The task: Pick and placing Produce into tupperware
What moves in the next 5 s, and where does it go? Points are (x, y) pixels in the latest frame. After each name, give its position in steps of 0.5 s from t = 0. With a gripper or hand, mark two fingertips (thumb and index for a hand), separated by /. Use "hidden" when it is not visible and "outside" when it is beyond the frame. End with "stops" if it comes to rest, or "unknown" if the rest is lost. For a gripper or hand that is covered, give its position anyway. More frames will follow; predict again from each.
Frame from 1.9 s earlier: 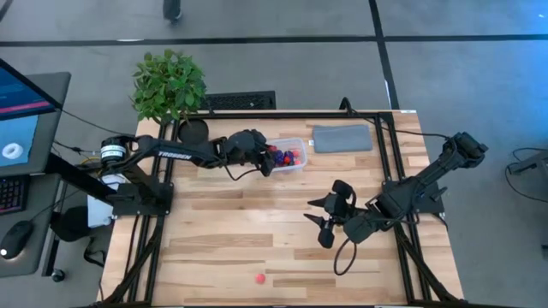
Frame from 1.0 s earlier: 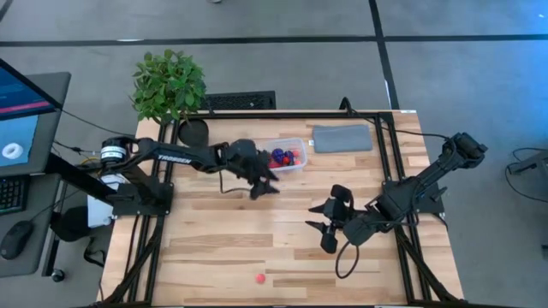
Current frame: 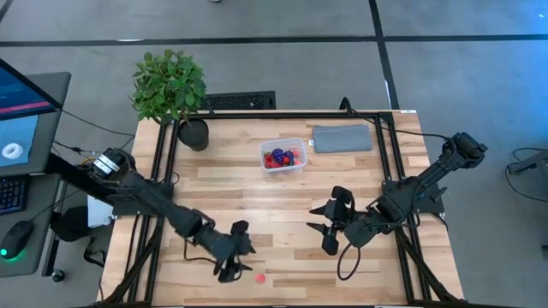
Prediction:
small pink fruit: (260, 278) (260, 278) (260, 278) (260, 278) (260, 278) (260, 278) (262, 273) (264, 247) (267, 214) (270, 173) (277, 164)
robot's left gripper: (256, 253)/(252, 268) (257, 268)/(254, 284) (261, 270)/(259, 285) (267, 275)/(264, 290) (262, 271)/(260, 285) (260, 272)/(259, 282) (263, 271)/(262, 277) (269, 244)/(269, 249) (270, 212)/(271, 218) (271, 164)/(274, 169) (272, 144)/(276, 148)

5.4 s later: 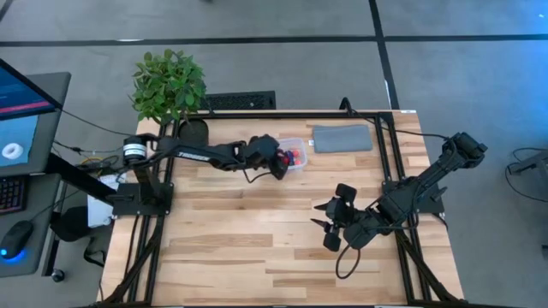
robot's left gripper: (281, 154)/(285, 157) (284, 154)/(287, 158) (282, 152)/(290, 160) (282, 151)/(291, 160) (296, 158)/(301, 168) (290, 160)/(290, 171) (247, 166)/(250, 182) (237, 172)/(235, 190) (224, 174)/(220, 191) (205, 172)/(200, 190) (189, 174)/(185, 192)
robot's right gripper: (312, 219)/(315, 207) (312, 219)/(316, 207) (312, 219)/(316, 207) (312, 219)/(316, 206) (312, 219)/(315, 207) (311, 215)/(315, 203) (323, 195)/(328, 181) (349, 193)/(348, 179) (366, 182)/(363, 169) (380, 175)/(376, 162) (386, 168)/(382, 154)

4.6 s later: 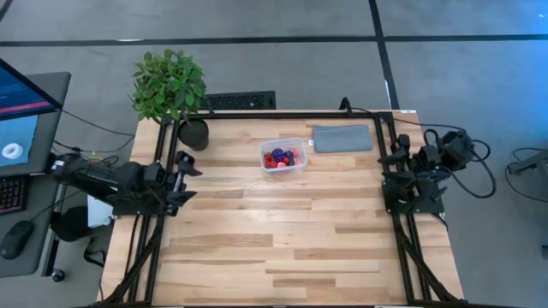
robot's left gripper: (201, 174)/(196, 192) (189, 172)/(185, 190) (201, 182)/(195, 199) (209, 190)/(202, 206) (213, 194)/(207, 209) (215, 187)/(211, 201) (214, 182)/(210, 196) (213, 184)/(209, 197) (213, 183)/(209, 196) (214, 183)/(210, 197) (214, 188)/(209, 204)
robot's right gripper: (381, 174)/(377, 161) (387, 167)/(383, 153) (390, 164)/(386, 150) (392, 159)/(388, 145) (383, 180)/(378, 167) (379, 183)/(374, 171) (368, 204)/(362, 191) (366, 218)/(358, 206) (362, 218)/(353, 208) (350, 205)/(345, 194) (341, 191)/(340, 179)

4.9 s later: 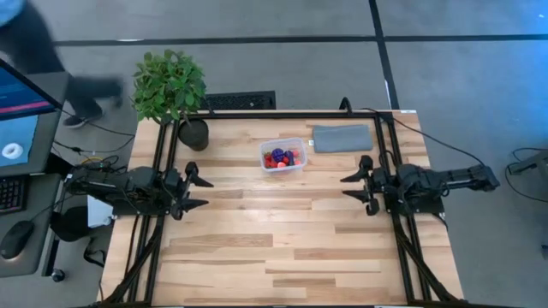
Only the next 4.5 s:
human hand: outside outside outside outside outside outside (2, 238)/(23, 222) (0, 241)/(8, 228) (0, 244)/(6, 231) (0, 246)/(4, 232)

